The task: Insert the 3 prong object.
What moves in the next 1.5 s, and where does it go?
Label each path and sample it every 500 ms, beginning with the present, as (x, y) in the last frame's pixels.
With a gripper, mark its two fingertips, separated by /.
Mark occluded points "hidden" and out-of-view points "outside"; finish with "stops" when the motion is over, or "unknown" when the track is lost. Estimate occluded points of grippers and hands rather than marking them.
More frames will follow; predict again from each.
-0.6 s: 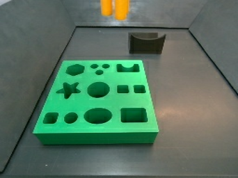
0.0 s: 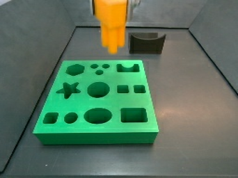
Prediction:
orange three-prong object: (112, 22) (103, 42) (97, 47) (97, 55)
gripper: (120, 17)/(103, 14) (110, 41)/(96, 38) (104, 46)/(90, 43) (104, 54)/(91, 52)

